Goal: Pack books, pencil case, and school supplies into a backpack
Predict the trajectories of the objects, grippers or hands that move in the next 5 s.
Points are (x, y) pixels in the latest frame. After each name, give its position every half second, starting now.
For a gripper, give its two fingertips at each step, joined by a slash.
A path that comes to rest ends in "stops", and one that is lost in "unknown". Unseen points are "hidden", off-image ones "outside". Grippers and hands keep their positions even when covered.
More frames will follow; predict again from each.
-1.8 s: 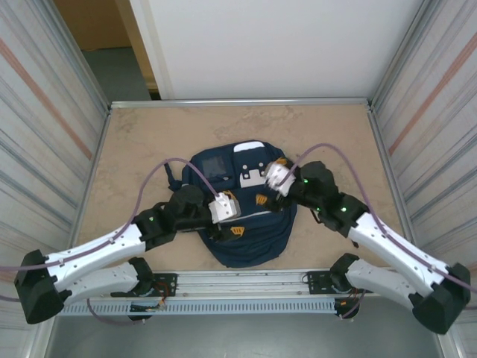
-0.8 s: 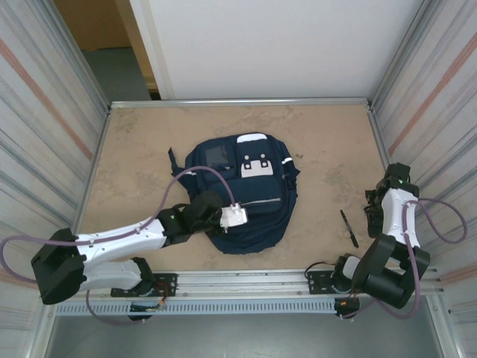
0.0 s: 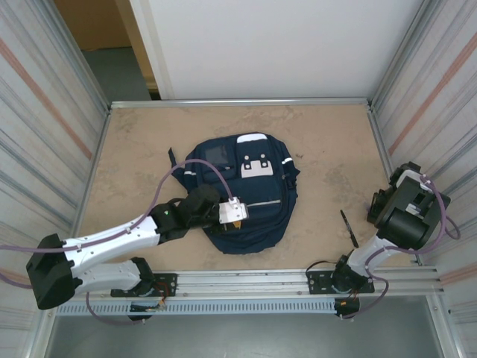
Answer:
navy blue backpack: (240, 192) (240, 192) (240, 191) (241, 192) (241, 195) (241, 197) (242, 199) (242, 200) (242, 200) (244, 203) (242, 207)
purple pen: hidden (368, 210) (337, 194) (302, 187) (263, 195) (238, 200) (235, 200) (230, 201) hidden hidden hidden
black pen: (349, 228) (349, 228) (349, 228) (349, 228) (349, 228) (349, 228) (349, 228) (349, 228) (349, 228) (349, 228) (343, 219)
robot's left gripper: (222, 194)/(230, 207) (219, 196)/(229, 213) (221, 196)/(223, 199) (219, 183)/(220, 183) (219, 181)/(220, 182) (220, 182)/(221, 182) (217, 183)/(218, 184) (219, 185)/(219, 186) (223, 191)/(223, 191) stops
robot's right gripper: (373, 210)/(370, 220) (364, 208)/(364, 211) (334, 183)/(336, 186) (292, 184)/(294, 184) (249, 208)/(250, 205) (243, 199)/(244, 190) (254, 187)/(263, 172) (324, 184)/(335, 200) (352, 202)/(349, 226) (363, 223)/(352, 243) (357, 232)/(357, 232)

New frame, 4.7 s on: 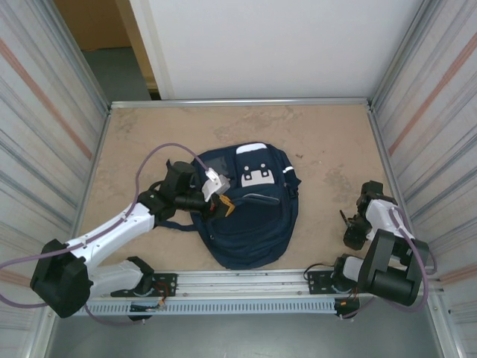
black pen: (349, 228) (339, 213) (331, 201) hidden hidden hidden hidden hidden hidden hidden hidden
robot's left gripper: (226, 197)/(226, 198) (216, 191)/(217, 191) (214, 187)/(215, 188) (220, 179)/(221, 180) (221, 196)/(222, 197) (215, 197)/(216, 197) (213, 197)/(213, 198) (212, 198)/(213, 198) (211, 198)/(212, 199) (213, 193)/(214, 193) (220, 191)/(220, 191)
robot's right gripper: (358, 232)/(352, 244) (356, 227)/(356, 228) (330, 181)/(331, 182) (264, 189)/(264, 188) (272, 170)/(279, 163) (287, 161)/(298, 158) (279, 154)/(287, 153) (276, 157)/(281, 156) (280, 153)/(282, 152) (274, 142)/(275, 141) (234, 205)/(234, 203)

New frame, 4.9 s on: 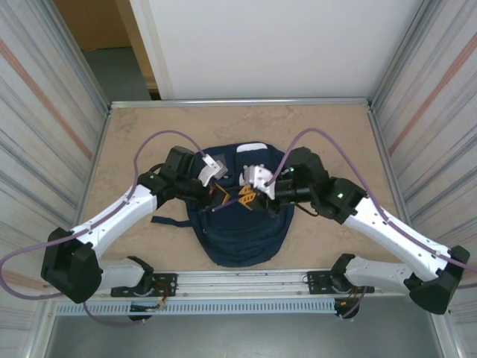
navy blue backpack: (241, 203) (241, 203) (240, 203) (240, 203) (236, 200) (227, 192) (224, 189) stops
robot's left gripper: (219, 190)/(219, 190) (219, 189)/(221, 190) (196, 178)/(206, 177) (176, 200)/(190, 192) (196, 197)/(198, 196) (195, 204)/(196, 203) (181, 210)/(189, 201) (190, 203)/(199, 195) (199, 197)/(199, 196) (204, 196)/(204, 196) (205, 196)/(205, 196)
robot's right gripper: (240, 197)/(240, 195) (231, 215)/(230, 208) (233, 217)/(232, 206) (240, 226)/(240, 213) (267, 201)/(273, 195) (251, 175)/(257, 171) (242, 155)/(251, 151) (235, 195)/(245, 190) (230, 216)/(242, 214) (222, 225)/(235, 225) (219, 223)/(232, 222)

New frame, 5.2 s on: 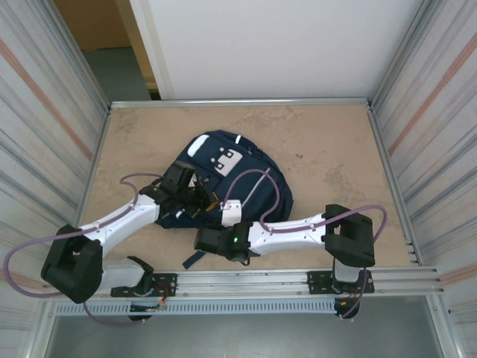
navy blue backpack: (226, 187) (225, 187) (223, 187) (226, 184) (225, 183) (217, 189) (218, 187) (222, 179) (214, 185) stops
robot's left gripper: (205, 196)/(205, 195) (203, 195)/(203, 195) (196, 195)/(196, 194) (192, 192)/(193, 192) (173, 170)/(182, 163) (169, 211)/(177, 203) (175, 200)/(176, 200) (172, 181)/(174, 179) (155, 200)/(165, 190) (161, 204)/(161, 204) (163, 201)/(163, 201)
robot's right gripper: (221, 222)/(232, 221) (226, 220)/(227, 220) (235, 225)/(235, 224) (244, 218)/(244, 218) (231, 216)/(231, 216) (198, 230)/(198, 230) (218, 223)/(218, 223) (245, 207)/(245, 207) (204, 222)/(204, 222) (198, 235)/(198, 234) (231, 219)/(231, 219)

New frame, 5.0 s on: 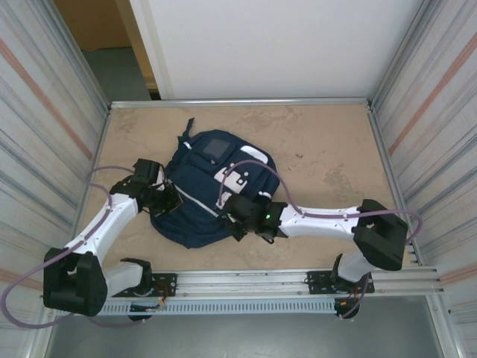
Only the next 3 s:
navy blue backpack: (213, 187) (222, 180) (244, 177) stops
robot's left gripper: (163, 201)/(163, 201) (175, 197)/(179, 194) (182, 188)/(203, 177) (148, 177)/(175, 175) (133, 180)/(160, 175) (132, 170)/(156, 164) (135, 172)/(159, 167)
robot's right gripper: (231, 220)/(231, 219) (246, 205)/(247, 204) (289, 184)/(311, 180) (326, 191)/(356, 193) (333, 191)/(359, 197) (319, 164)/(344, 168) (319, 165)/(343, 169)

